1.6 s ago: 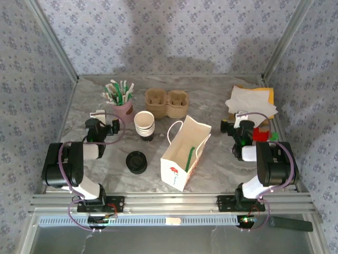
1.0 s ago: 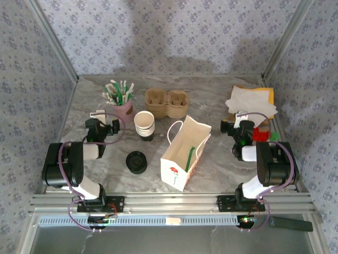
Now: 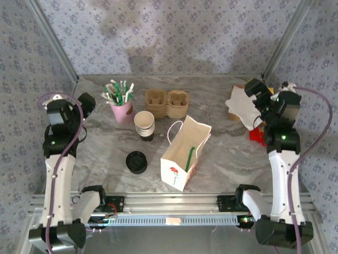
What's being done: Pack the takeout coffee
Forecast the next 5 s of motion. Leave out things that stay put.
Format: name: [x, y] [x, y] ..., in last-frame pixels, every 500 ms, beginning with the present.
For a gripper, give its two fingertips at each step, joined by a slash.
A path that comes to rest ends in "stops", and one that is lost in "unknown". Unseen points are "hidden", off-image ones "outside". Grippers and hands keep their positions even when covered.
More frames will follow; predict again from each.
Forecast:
white paper bag with flower print: [186, 153] [186, 153] [186, 153] [187, 150] [191, 142] [201, 128] [205, 111] stops
green straw: [190, 159] [190, 159] [190, 159] [190, 156] [190, 147] hidden hidden hidden hidden hidden hidden
robot's left gripper: [73, 111]/[87, 97] [115, 109]/[133, 107] [154, 115]/[171, 127] [172, 121]/[175, 123] [186, 113]/[186, 113] [200, 92]/[200, 92] [197, 78]/[197, 78] [176, 78]/[193, 76] [85, 103]/[108, 98] [97, 143]/[113, 132] [101, 144]/[115, 133]
robot's right gripper: [252, 82]/[264, 97] [229, 93]/[251, 103] [225, 111]/[249, 116] [225, 110]/[249, 115] [235, 107]/[258, 115] [249, 101]/[272, 112] [250, 98]/[271, 110] [248, 93]/[269, 105] [194, 110]/[216, 107] [155, 115]/[173, 111] [152, 115]/[162, 114]

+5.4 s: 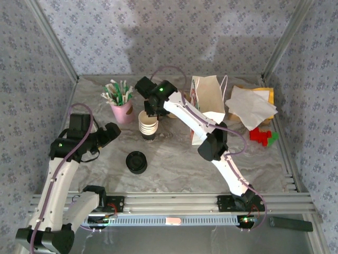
stack of paper cups: [148, 126] [145, 126] [145, 126] [146, 126] [146, 125] [149, 124] [154, 122] stops
single paper cup: [148, 122] [145, 121] [145, 121] [145, 121] [144, 121] [145, 117] [151, 113] [152, 107] [158, 120] [162, 150] [157, 160]
robot's left gripper: [102, 143]/[116, 132] [102, 143]/[117, 131] [104, 140]/[119, 128] [106, 138]/[121, 127] [106, 136]/[121, 125] [104, 134]/[120, 123] [104, 135]/[121, 124] [104, 133]/[122, 122] [91, 127]/[111, 117] [94, 126]/[114, 116] [97, 125]/[117, 115]
robot's right gripper: [154, 113]/[159, 113] [152, 115]/[157, 114] [151, 114]/[157, 112] [152, 115]/[156, 114] [153, 113]/[153, 113] [153, 108]/[153, 108] [161, 106]/[161, 106] [162, 100]/[162, 99] [169, 108]/[169, 108] [171, 146]/[171, 146] [164, 152]/[165, 152]

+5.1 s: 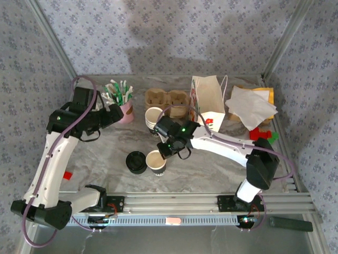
stack of paper cups: [155, 122] [155, 122] [155, 122] [155, 122] [154, 122] [152, 122] [147, 122] [140, 123] stops
robot's left gripper: [98, 125]/[117, 115] [98, 125]/[118, 115] [103, 128]/[124, 120] [106, 127]/[126, 119] [106, 128]/[126, 121] [106, 128]/[126, 121] [104, 128]/[124, 121] [102, 126]/[123, 119] [102, 126]/[123, 119] [100, 126]/[121, 119] [94, 134]/[115, 126]
robot's right gripper: [164, 153]/[164, 153] [160, 146]/[168, 143] [157, 113]/[174, 115] [154, 115]/[170, 119] [150, 113]/[166, 118] [147, 114]/[163, 119] [142, 117]/[157, 121] [136, 120]/[150, 124] [136, 120]/[152, 124] [140, 114]/[159, 115] [144, 131]/[159, 124]

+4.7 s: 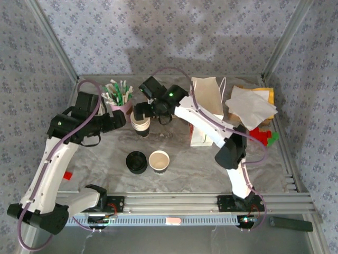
black cup lid: [136, 161] [136, 161] [136, 161] [136, 161] [136, 161] [137, 162] [137, 160] [138, 150] [143, 139] [150, 130] [157, 122]
robot's left gripper: [99, 127]/[120, 120] [90, 144]/[111, 136] [92, 158]/[111, 150] [95, 153]/[113, 146] [95, 151]/[113, 144] [95, 150]/[114, 143] [94, 148]/[114, 140] [94, 140]/[115, 132] [106, 114]/[125, 121] [131, 117]/[141, 142] [149, 115]/[156, 139]
robot's right gripper: [139, 116]/[158, 113] [144, 147]/[155, 138] [141, 159]/[149, 150] [140, 159]/[146, 152] [141, 159]/[146, 153] [142, 157]/[145, 154] [143, 156]/[145, 154] [142, 147]/[144, 146] [162, 129]/[164, 129] [164, 129]/[166, 130] [161, 126]/[162, 127]

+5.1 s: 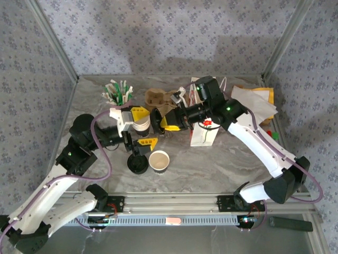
black cup lid: [157, 121] [156, 120] [155, 116] [157, 117] [158, 118] [159, 118] [159, 118] [158, 125] [157, 139] [156, 152] [159, 158]
robot's left gripper: [150, 114]/[157, 137] [154, 108]/[161, 132] [155, 106]/[162, 129] [156, 107]/[164, 132] [159, 105]/[165, 130] [156, 101]/[164, 127] [161, 104]/[167, 130] [162, 106]/[166, 128] [159, 114]/[163, 134] [163, 142]/[166, 159] [163, 149]/[166, 165]
robot's right gripper: [161, 125]/[162, 127] [160, 125]/[161, 126] [158, 120]/[159, 122] [159, 123]/[159, 124] [160, 123]/[160, 123] [160, 125]/[160, 125] [160, 125]/[160, 125] [160, 124]/[160, 125] [180, 104]/[182, 109] [193, 104]/[199, 108] [197, 105]/[203, 108]

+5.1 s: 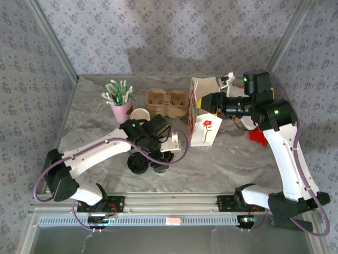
robot's left gripper: [163, 149]/[166, 165] [159, 151]/[162, 167] [158, 151]/[161, 167] [157, 149]/[160, 167] [157, 148]/[160, 166] [159, 144]/[161, 164] [150, 121]/[158, 143] [91, 119]/[115, 117] [90, 129]/[113, 124] stops
robot's right gripper: [198, 105]/[203, 108] [199, 104]/[204, 108] [199, 105]/[204, 108] [198, 105]/[203, 109] [198, 105]/[203, 109] [198, 105]/[203, 109] [196, 110]/[204, 114] [164, 150]/[174, 145] [157, 156]/[166, 152] stops

